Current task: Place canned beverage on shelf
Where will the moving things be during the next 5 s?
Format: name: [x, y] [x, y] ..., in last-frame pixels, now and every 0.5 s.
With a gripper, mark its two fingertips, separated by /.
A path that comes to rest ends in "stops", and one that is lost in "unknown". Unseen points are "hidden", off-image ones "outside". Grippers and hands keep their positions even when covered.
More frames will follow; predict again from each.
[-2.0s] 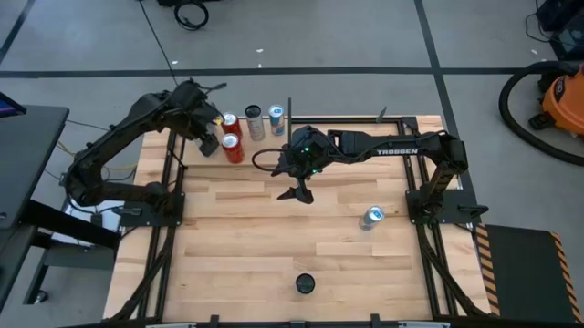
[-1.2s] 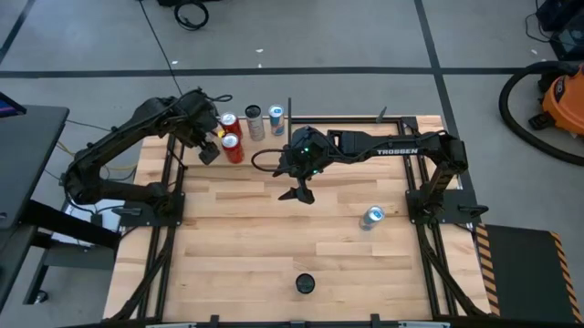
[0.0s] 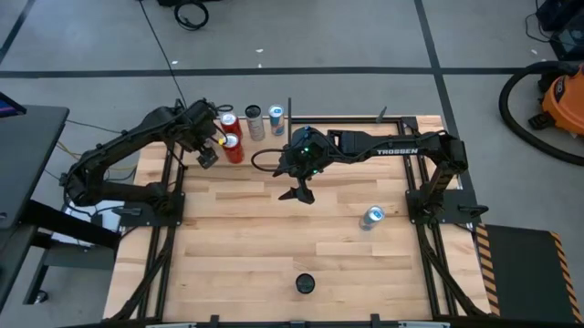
robot's left gripper: [198, 142]/[210, 155] [195, 143]/[206, 156] [195, 147]/[206, 160] [200, 140]/[212, 153] [193, 140]/[205, 153] [186, 142]/[198, 156] [183, 132]/[197, 145] [188, 132]/[200, 145] [182, 131]/[195, 144] [205, 140]/[214, 155] [215, 148]/[221, 164]
robot's right gripper: [279, 200]/[273, 178] [279, 200]/[273, 178] [279, 200]/[273, 178] [279, 200]/[273, 178] [279, 200]/[273, 178] [279, 200]/[273, 178] [278, 200]/[273, 178] [278, 200]/[273, 177] [274, 198]/[269, 175] [252, 194]/[249, 172] [242, 183]/[241, 162]

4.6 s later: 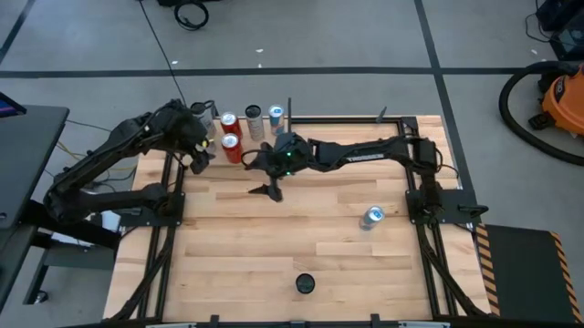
robot's left gripper: [207, 141]/[215, 156] [217, 153]/[222, 170] [230, 158]/[233, 176] [235, 164]/[238, 180] [232, 153]/[236, 169] [231, 151]/[236, 166] [225, 152]/[230, 167] [221, 157]/[225, 174] [248, 146]/[254, 163] [241, 135]/[251, 150] [237, 133]/[247, 148]
robot's right gripper: [248, 193]/[246, 170] [242, 182]/[242, 161] [254, 167]/[251, 144] [271, 149]/[268, 126] [273, 152]/[271, 129] [273, 151]/[271, 129] [275, 154]/[273, 132] [282, 173]/[279, 150] stops

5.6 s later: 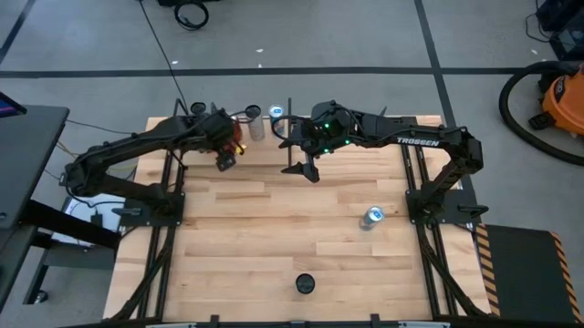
robot's left gripper: [223, 135]/[232, 151] [205, 135]/[216, 149] [209, 136]/[220, 151] [215, 137]/[225, 151] [217, 137]/[228, 151] [218, 137]/[228, 152] [228, 140]/[237, 156] [236, 174]/[240, 193] [240, 190]/[242, 211] [256, 212]/[257, 234] [277, 248]/[275, 272]
robot's right gripper: [281, 172]/[279, 149] [281, 172]/[279, 149] [281, 172]/[279, 149] [281, 173]/[279, 149] [281, 173]/[279, 149] [281, 173]/[279, 149] [283, 176]/[283, 155] [310, 229]/[304, 206] [317, 259]/[315, 231] [321, 285]/[316, 256] [324, 295]/[318, 265]

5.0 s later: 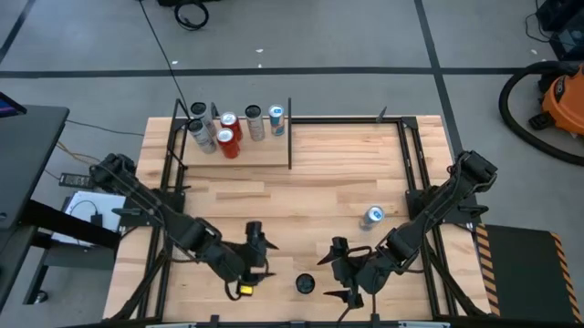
silver can with black lid: [305, 283] [305, 283] [304, 281] [303, 279] [301, 274] [299, 269] [296, 221] [294, 209] [287, 203] [286, 207] [285, 210]
robot's left gripper: [277, 248]/[275, 272] [292, 252]/[291, 277] [296, 249]/[295, 273] [297, 249]/[294, 274] [297, 248]/[294, 273] [297, 248]/[294, 273] [300, 242]/[299, 267] [291, 222]/[293, 248] [289, 218]/[290, 243] [288, 218]/[291, 243] [281, 212]/[285, 236]
robot's right gripper: [324, 295]/[318, 265] [323, 294]/[317, 266] [316, 290]/[310, 262] [307, 294]/[301, 266] [302, 286]/[298, 263] [299, 277]/[297, 258] [290, 228]/[298, 213] [288, 214]/[298, 201] [283, 209]/[292, 197] [281, 213]/[290, 198] [282, 216]/[291, 197]

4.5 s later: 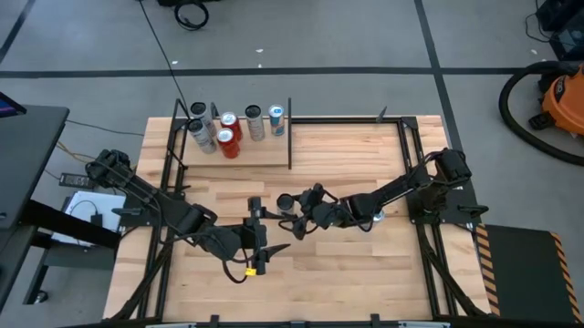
silver can with black lid: [286, 207] [285, 210] [285, 210] [285, 210] hidden hidden hidden hidden [275, 235] [277, 233] [280, 230]
robot's left gripper: [288, 218]/[291, 243] [281, 212]/[285, 236] [283, 206]/[288, 227] [282, 191]/[292, 209] [283, 196]/[292, 213] [282, 197]/[290, 215] [285, 201]/[288, 216] [286, 218]/[278, 233] [281, 232]/[267, 243] [283, 225]/[270, 237] [287, 216]/[275, 231]
robot's right gripper: [281, 213]/[290, 198] [282, 216]/[291, 197] [304, 201]/[312, 181] [307, 202]/[315, 181] [307, 202]/[315, 181] [307, 208]/[314, 186] [307, 208]/[314, 186] [305, 210]/[312, 189] [305, 214]/[311, 192] stops

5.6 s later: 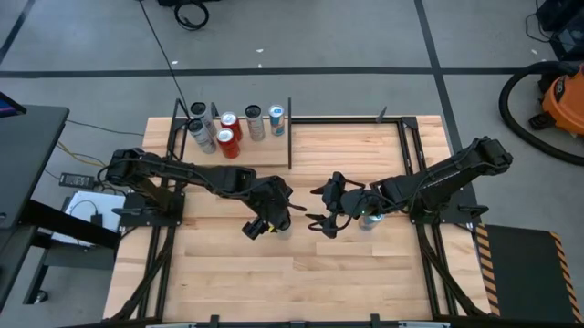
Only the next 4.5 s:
robot's left gripper: [289, 216]/[277, 231] [290, 215]/[277, 231] [293, 207]/[284, 226] [292, 205]/[294, 223] [288, 201]/[293, 219] [288, 207]/[294, 225] [289, 208]/[294, 226] [289, 205]/[292, 221] [290, 219]/[282, 235] [291, 224]/[278, 237]

